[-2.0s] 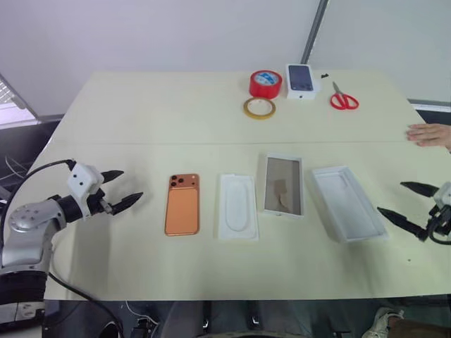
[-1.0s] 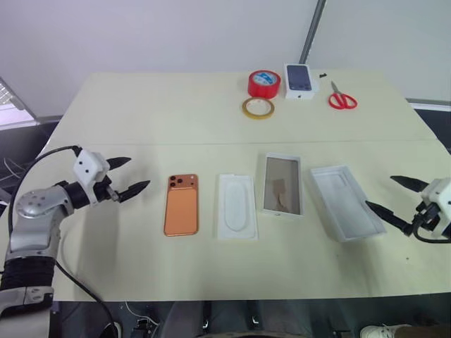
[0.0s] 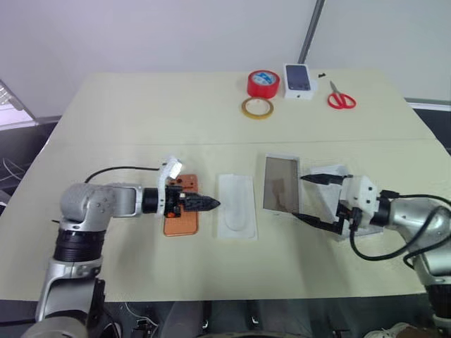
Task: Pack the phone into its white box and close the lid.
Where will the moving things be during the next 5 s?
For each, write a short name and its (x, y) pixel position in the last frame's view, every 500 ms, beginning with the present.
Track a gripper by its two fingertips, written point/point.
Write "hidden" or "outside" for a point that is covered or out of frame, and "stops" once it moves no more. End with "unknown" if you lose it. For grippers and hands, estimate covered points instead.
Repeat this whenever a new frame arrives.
white insert tray: (237, 206) (237, 206) (237, 201) (235, 186) (233, 171) (241, 162) (251, 178) (253, 191) stops
white box base with brown interior: (283, 185) (283, 185) (284, 185) (285, 185) (285, 184) (256, 192) (254, 194) stops
left gripper: (221, 204)/(216, 205) (236, 212)/(227, 213) (226, 208)/(222, 208) (223, 193)/(220, 194) (220, 177)/(218, 179) (229, 170)/(226, 171) (239, 178)/(235, 181) (228, 174)/(228, 178) (182, 155)/(199, 159) (167, 168)/(184, 182) (159, 184)/(173, 189)
right gripper: (300, 177)/(291, 213) (301, 173)/(288, 206) (298, 178)/(287, 206) (286, 195)/(281, 210) (275, 208)/(274, 213) (247, 212)/(247, 226) (274, 206)/(272, 226) (281, 194)/(279, 209) (247, 182)/(247, 184) (245, 206)/(245, 208) (233, 170)/(233, 173)

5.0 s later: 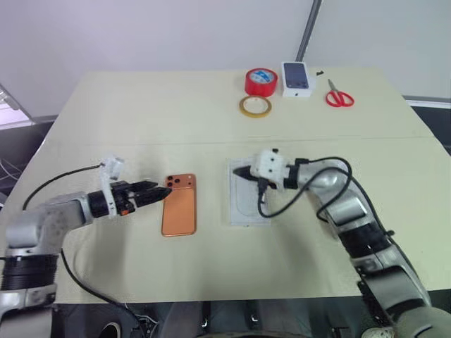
orange phone: (182, 205) (182, 205) (186, 205) (183, 202) (187, 200) (192, 196) (193, 192) (213, 156) (224, 171) (233, 180) (232, 181)
white insert tray: (251, 192) (251, 192) (251, 192) (251, 192) (251, 192) (251, 192) (251, 192) (233, 187) (232, 184) stops
white box base with brown interior: (252, 194) (252, 194) (252, 194) (252, 194) (252, 194) (252, 194) (252, 194) (234, 189) (233, 185) stops
left gripper: (159, 184)/(173, 189) (170, 202)/(164, 206) (188, 198)/(179, 201) (197, 199)/(189, 202) (194, 201)/(191, 203) (197, 199)/(194, 201) (197, 195)/(195, 197) (218, 158)/(215, 161) (228, 169)/(223, 172) (235, 172)/(227, 176) (217, 173)/(212, 177)
right gripper: (233, 170)/(233, 173) (206, 204)/(206, 206) (202, 201)/(202, 204) (199, 201)/(199, 204) (219, 207)/(220, 220) (245, 213)/(246, 240) (246, 220)/(247, 236) (232, 215)/(233, 218) (252, 202)/(250, 218) (262, 190)/(259, 213) (260, 184)/(257, 201)

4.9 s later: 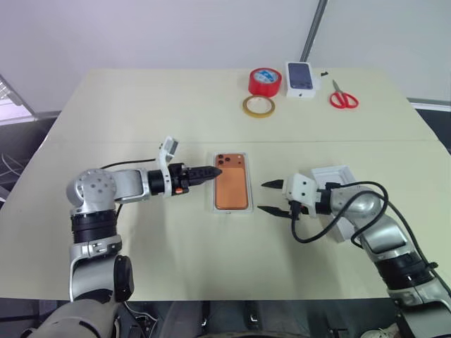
orange phone: (231, 181) (233, 181) (264, 197) (295, 213) (292, 212) (290, 211) (289, 210) (288, 210) (288, 210) (285, 209) (285, 209)
white insert tray: (232, 182) (232, 182) (264, 198) (295, 213) (293, 212) (291, 211) (289, 210) (289, 210) stops
white box base with brown interior: (233, 183) (233, 183) (264, 199) (295, 214) (293, 213) (291, 212) (289, 211) stops
white box lid with orange phone picture: (347, 203) (347, 203) (351, 205) (355, 208) (354, 206) (353, 206) (352, 205) (345, 202) (343, 192) (311, 164) (263, 174)
left gripper: (223, 171)/(216, 175) (197, 182)/(195, 184) (234, 196)/(233, 198) (272, 210)/(271, 212) (247, 195)/(249, 210) (217, 178)/(223, 209) (216, 185)/(221, 220) (219, 184)/(225, 220) (217, 172)/(227, 205) (214, 158)/(228, 187) (210, 152)/(225, 174)
right gripper: (261, 185)/(256, 206) (258, 179)/(258, 181) (286, 196)/(286, 198) (314, 213)/(314, 215) (322, 212)/(314, 216) (332, 214)/(314, 220) (334, 208)/(317, 221) (325, 206)/(322, 216) (323, 195)/(323, 203) (296, 167)/(295, 168) (255, 177)/(252, 175)

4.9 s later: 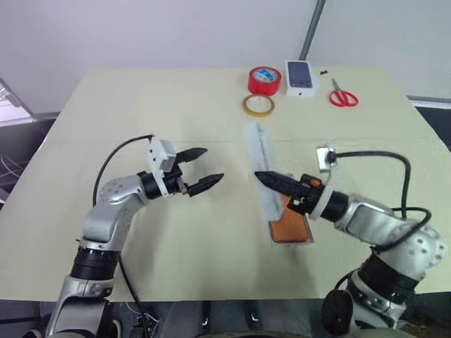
white box base with brown interior: (286, 210) (286, 210) (287, 210) (291, 210) (293, 211) (293, 211) (293, 211) (293, 211) (293, 211) (295, 211) hidden
white box lid with orange phone picture: (265, 171) (253, 187) (249, 205) (270, 202) (275, 202) (271, 203) (271, 204) (271, 204) (284, 204) (294, 207) (293, 208)
left gripper: (208, 149)/(225, 174) (219, 165)/(225, 175) (236, 182)/(236, 184) (265, 196)/(265, 198) (279, 201)/(278, 203) (261, 193)/(261, 194) (257, 192)/(257, 194) (249, 196)/(248, 198) (259, 204)/(259, 206) (270, 210)/(269, 212) (268, 209)/(267, 211)
right gripper: (256, 175)/(254, 173) (249, 188)/(245, 185) (249, 202)/(243, 199) (281, 190)/(275, 184) (318, 180)/(309, 179) (313, 182)/(309, 185) (297, 189)/(296, 191) (297, 189)/(296, 191) (305, 191)/(304, 193) (313, 198)/(313, 200) (313, 200)/(312, 202)

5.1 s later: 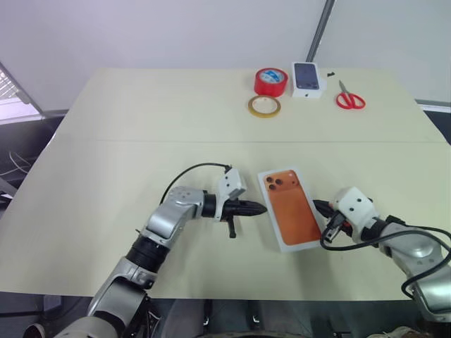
left gripper: (267, 208)/(266, 211) (267, 204)/(266, 206) (284, 182)/(283, 184) (266, 187)/(265, 189) (271, 218)/(270, 220) (271, 211)/(270, 213) (270, 206)/(270, 208) (269, 203)/(268, 205) (277, 178)/(276, 180) (281, 170)/(282, 179) (229, 171)/(237, 191)
right gripper: (312, 200)/(311, 202) (309, 183)/(308, 185) (290, 183)/(290, 185) (303, 188)/(302, 190) (315, 208)/(314, 211) (313, 200)/(313, 202) (312, 197)/(312, 199) (310, 196)/(310, 198) (309, 181)/(309, 183) (298, 183)/(293, 190) (314, 180)/(300, 200)

